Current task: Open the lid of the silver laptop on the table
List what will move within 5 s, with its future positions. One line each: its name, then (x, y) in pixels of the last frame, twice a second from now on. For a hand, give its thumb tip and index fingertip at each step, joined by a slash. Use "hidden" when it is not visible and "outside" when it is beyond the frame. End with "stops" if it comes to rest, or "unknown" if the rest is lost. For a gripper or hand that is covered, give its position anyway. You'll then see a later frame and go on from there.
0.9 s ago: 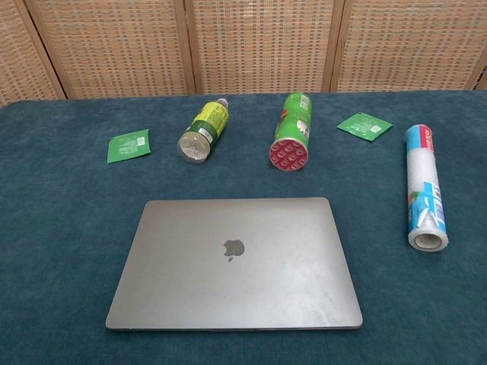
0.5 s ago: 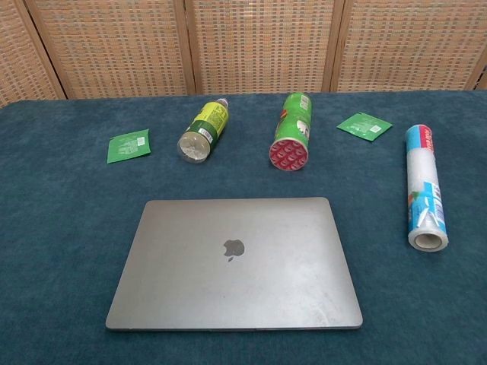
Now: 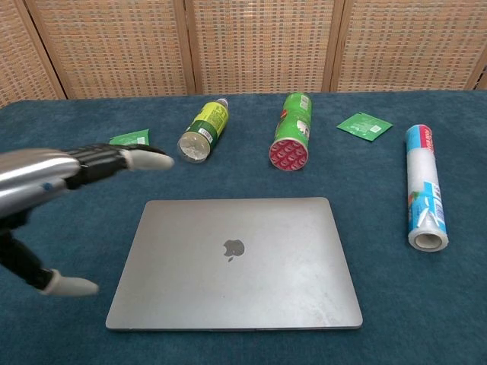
silver laptop: (235, 260) (235, 260) (235, 260) (237, 255) (239, 243) (243, 208) (243, 208) (243, 208) (243, 208) (243, 206) (242, 190)
left robot hand: (97, 288)/(172, 163) (217, 335)/(298, 234) (226, 340)/(301, 243) (241, 328)/(301, 246) (245, 299)/(300, 227) (250, 186)/(297, 119) (251, 175)/(292, 108) (252, 169)/(290, 102) (254, 167)/(291, 100) (254, 163)/(291, 96) (237, 130)/(268, 66)
right robot hand: outside outside outside outside outside outside (435, 211)/(389, 218) (405, 226)/(363, 233) (379, 244)/(342, 253) (373, 252)/(339, 264) (369, 252)/(337, 264)

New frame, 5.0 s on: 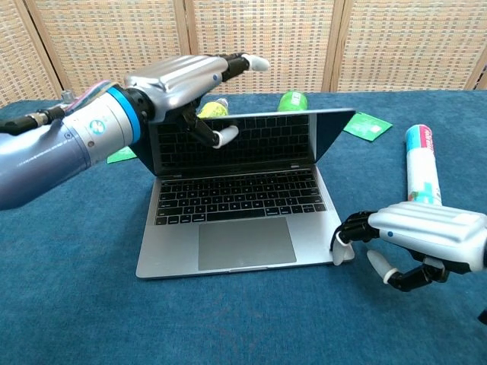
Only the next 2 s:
silver laptop: (242, 190) (238, 170) (237, 167) stops
left robot hand: (237, 130)/(268, 66) (193, 93)/(215, 33) (177, 84)/(195, 29) (157, 65)/(176, 5) (84, 48)/(107, 0)
right robot hand: (369, 252)/(337, 264) (368, 252)/(338, 265) (370, 253)/(339, 266) (379, 232)/(347, 240) (408, 150)/(369, 139)

